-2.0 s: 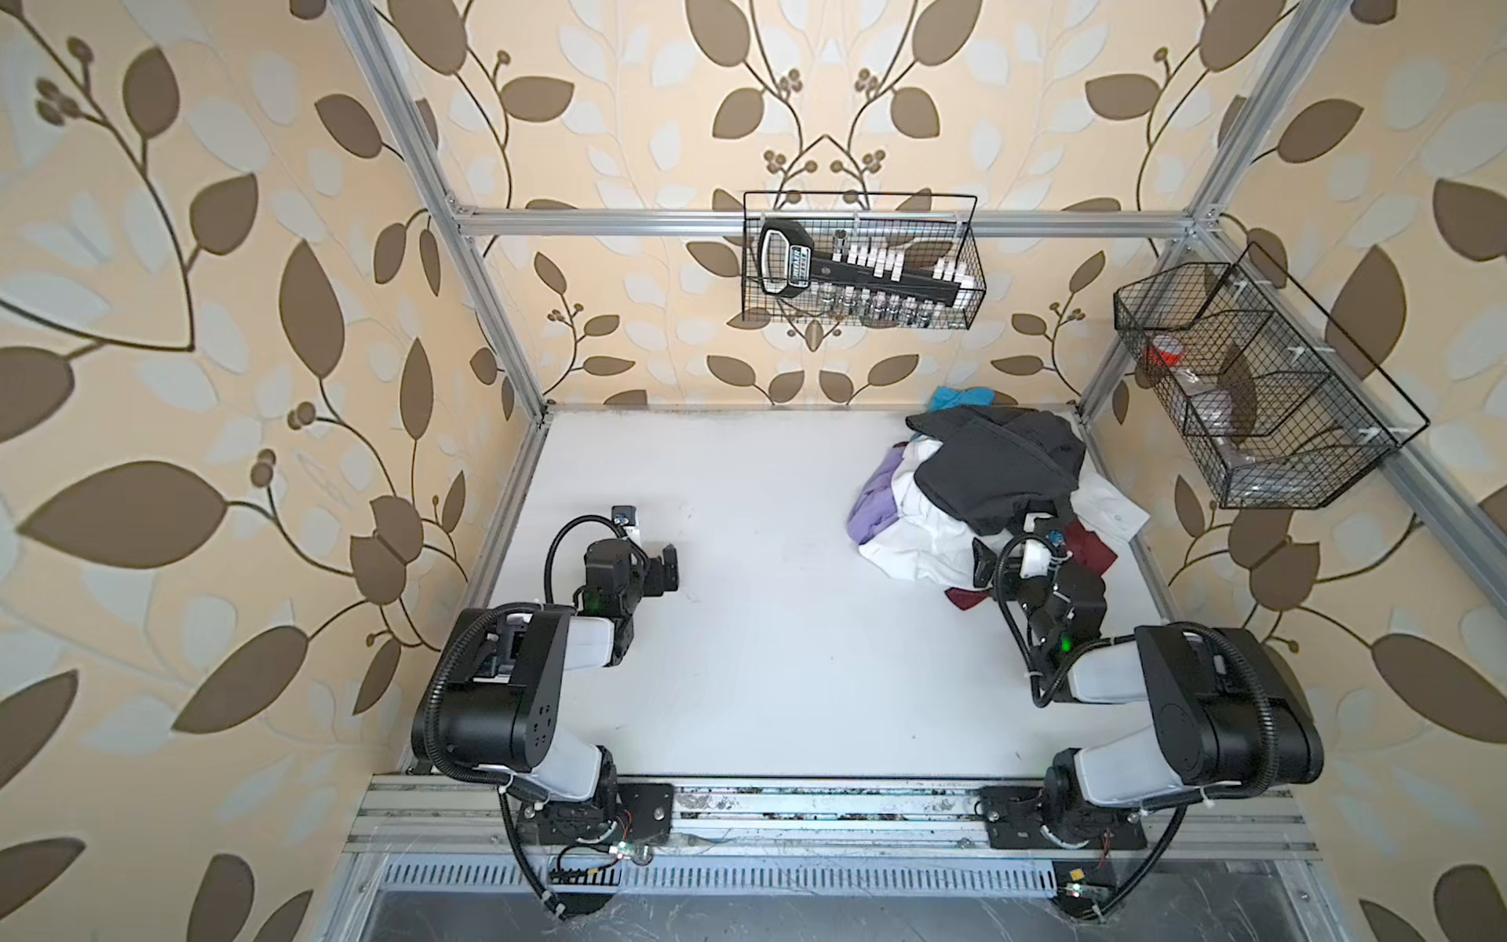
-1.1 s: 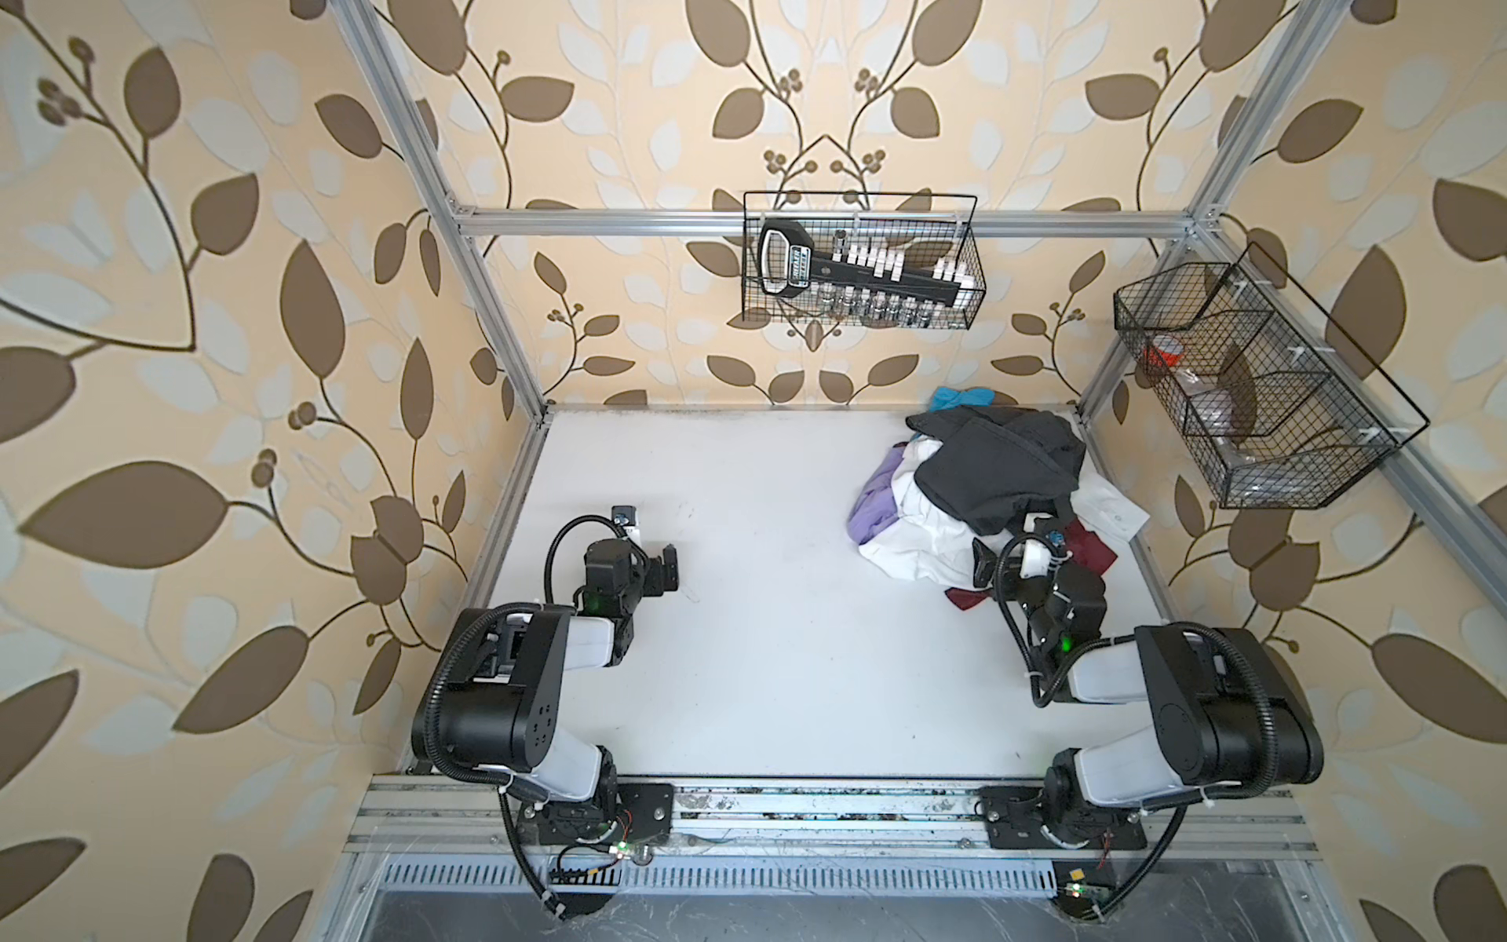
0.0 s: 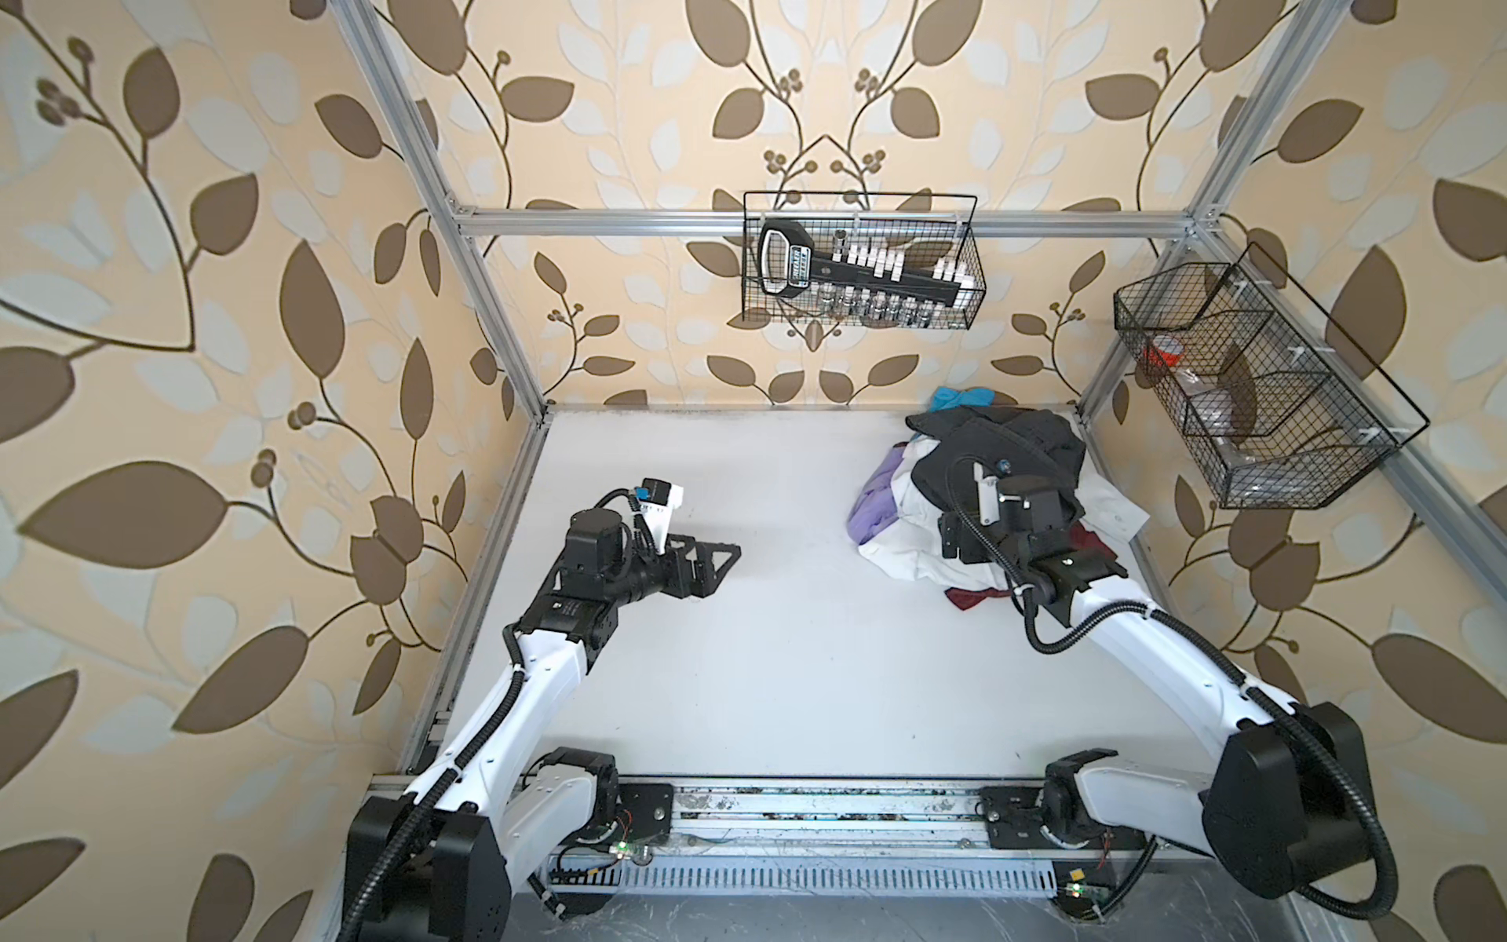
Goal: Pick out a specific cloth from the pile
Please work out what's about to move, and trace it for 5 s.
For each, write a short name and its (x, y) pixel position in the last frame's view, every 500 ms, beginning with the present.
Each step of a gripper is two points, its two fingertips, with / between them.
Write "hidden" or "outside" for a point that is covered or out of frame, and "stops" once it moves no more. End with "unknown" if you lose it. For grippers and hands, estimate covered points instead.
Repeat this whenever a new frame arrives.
white cloth: (970, 518) (970, 518) (970, 518) (970, 518) (972, 520) (977, 504) (989, 466) (987, 393) (975, 377) (945, 446) (915, 516)
dark gray cloth: (998, 464) (998, 464) (998, 464) (998, 464) (1001, 464) (1022, 492) (1038, 518) (1037, 509) (1034, 503) stops
left gripper: (711, 542)/(742, 551) (723, 560)/(761, 579) stops
right gripper: (942, 516)/(984, 509) (937, 537)/(975, 528) (954, 532)/(982, 525) (963, 530)/(972, 528) (980, 516)/(989, 513) (1015, 450)/(1024, 447) (1043, 370)/(1052, 367) (1064, 253)/(1076, 248) (1058, 232)/(1071, 226) (1011, 353)/(1024, 347) (965, 474)/(977, 469)

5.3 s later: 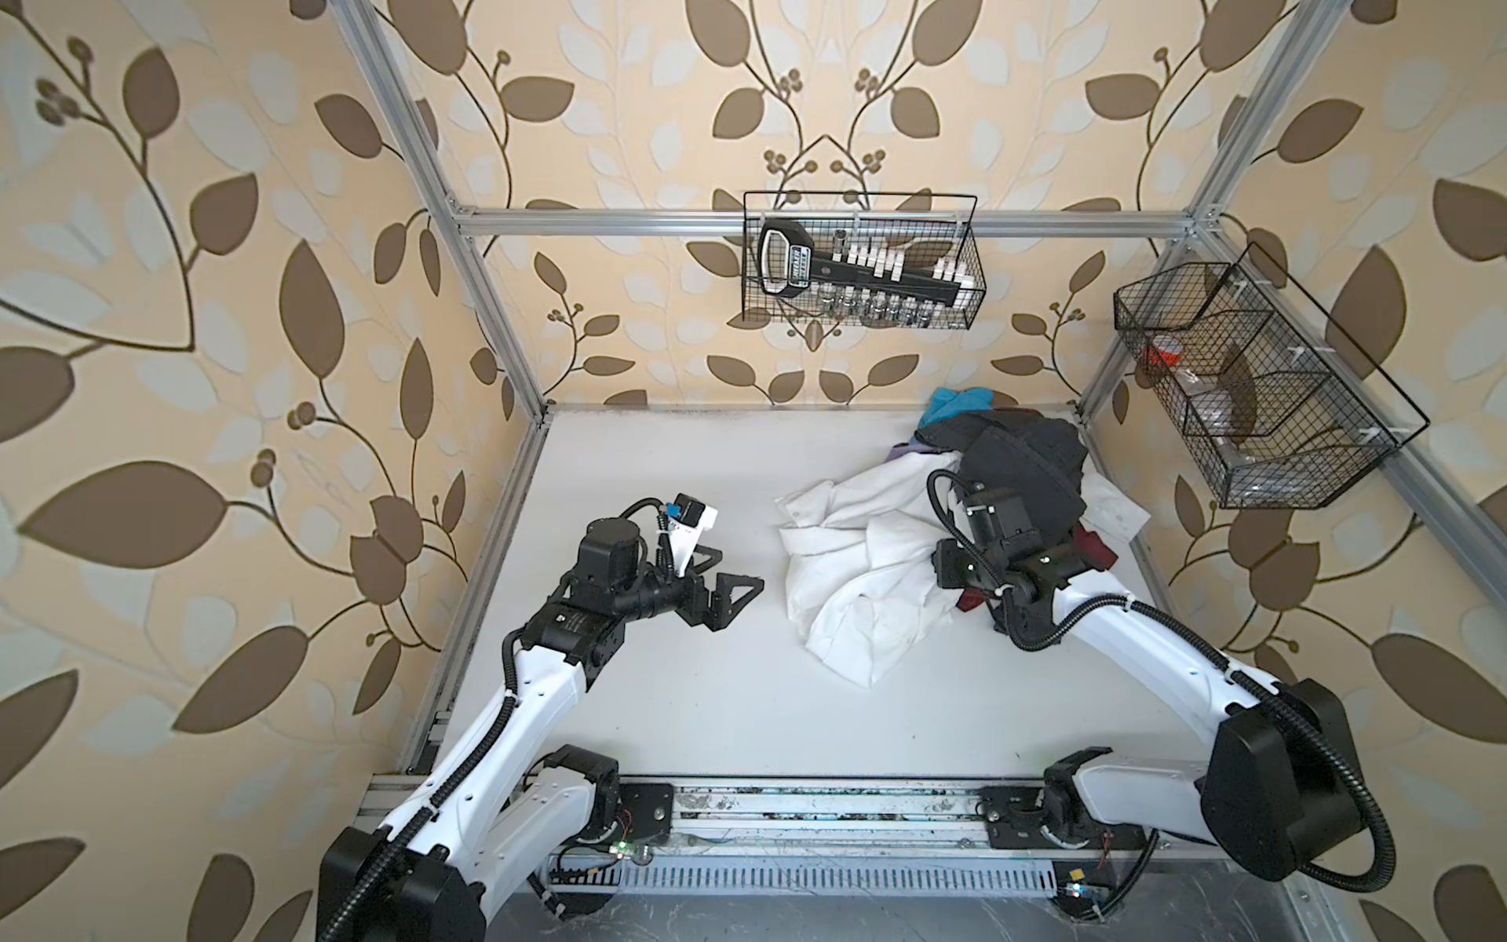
white cloth: (897, 558) (897, 558) (897, 558) (897, 558) (897, 558) (897, 558) (897, 558) (897, 558) (897, 558) (914, 546) (897, 464)
dark gray cloth: (1022, 499) (1022, 499) (1022, 499) (1022, 499) (1022, 499) (1022, 499) (1022, 499) (1022, 499) (1022, 499) (1024, 502) (1017, 539)
purple cloth: (904, 487) (904, 487) (904, 487) (904, 487) (904, 487) (904, 487) (904, 487) (904, 487) (904, 487) (907, 492) (895, 532)
teal cloth: (951, 478) (951, 478) (951, 478) (951, 478) (951, 478) (951, 478) (951, 478) (951, 478) (951, 478) (951, 478) (923, 513)
maroon cloth: (1036, 556) (1036, 556) (1036, 556) (1036, 556) (1036, 556) (1036, 556) (1036, 556) (1036, 556) (1036, 556) (1036, 556) (1003, 579)
right gripper: (937, 546)/(949, 542) (930, 560)/(954, 543) (927, 568)/(954, 547) (925, 572)/(950, 553) (923, 577)/(947, 558) (940, 558)/(958, 545) (956, 539)/(970, 532) (933, 582)/(956, 553) (942, 582)/(956, 565) (956, 513)/(968, 506) (961, 414)/(972, 403)

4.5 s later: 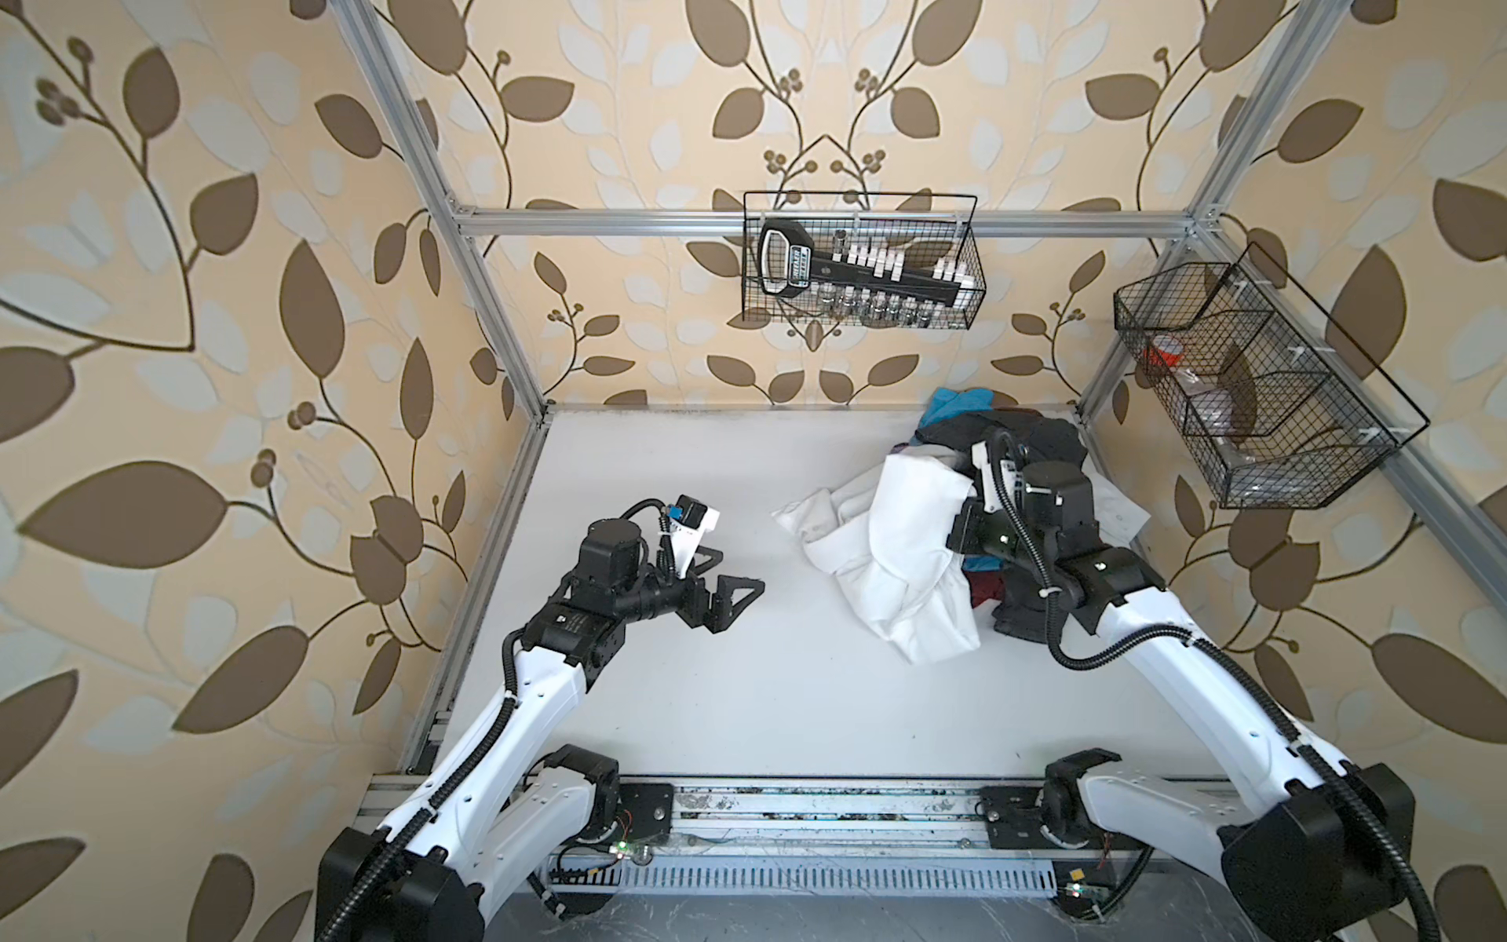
white cloth: (914, 546) (897, 464) (916, 343) (866, 325) (770, 375) (733, 450) (730, 537) (730, 537) (729, 537) (728, 537) (717, 531)
dark gray cloth: (1024, 502) (1017, 539) (960, 575) (949, 599) (967, 615) (977, 618) stops
purple cloth: (907, 492) (895, 532) (838, 564) (813, 578) stops
teal cloth: (951, 478) (923, 513) (854, 549) (826, 565) stops
maroon cloth: (1036, 556) (1003, 579) (936, 594) (903, 599) (892, 597) stops
right gripper: (956, 513)/(968, 506) (961, 414)/(972, 403) (989, 298)/(1001, 283) (934, 257)/(944, 241) (824, 265)/(830, 251) (745, 341)/(749, 330) (673, 480)/(676, 469) (789, 452)/(808, 438) (811, 504)/(825, 492) (834, 556)/(843, 546) (810, 534)/(816, 526)

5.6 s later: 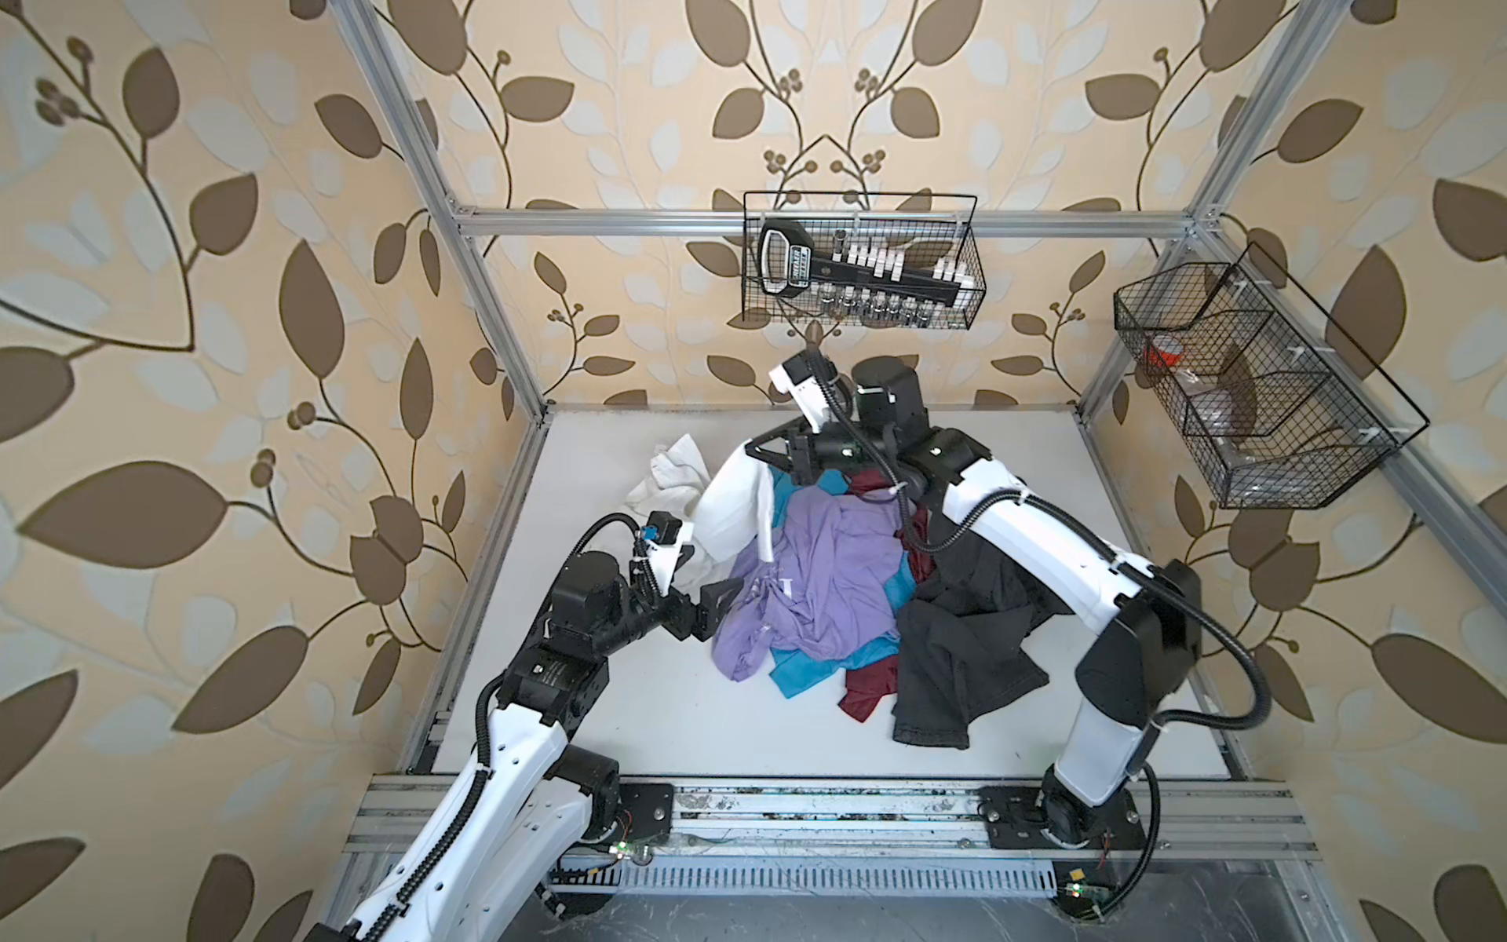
dark gray cloth: (980, 612) (980, 612) (980, 612) (980, 612) (1005, 614) (1027, 613) stops
purple cloth: (810, 582) (810, 582) (810, 582) (810, 582) (849, 550) (885, 527) (904, 518) (916, 513) stops
teal cloth: (826, 570) (826, 570) (826, 570) (826, 570) (872, 539) (910, 517) (921, 512) stops
maroon cloth: (888, 596) (888, 596) (888, 596) (888, 596) (922, 568) (952, 548) stops
left gripper: (695, 546)/(744, 582) (688, 546)/(738, 577) (710, 560)/(741, 568) (733, 521)/(737, 559) (717, 521)/(721, 558) (705, 513)/(711, 549) (671, 525)/(696, 545) (625, 554)/(676, 552) (634, 563)/(680, 563) (630, 543)/(671, 543) (631, 542)/(673, 542)
right gripper: (744, 450)/(749, 443) (678, 507)/(694, 493) (761, 483)/(780, 464) (805, 566)/(815, 556) (861, 544)/(867, 535) (902, 523)/(909, 512) (932, 528)/(956, 519) (962, 544)/(1011, 539) (977, 540)/(1020, 539) stops

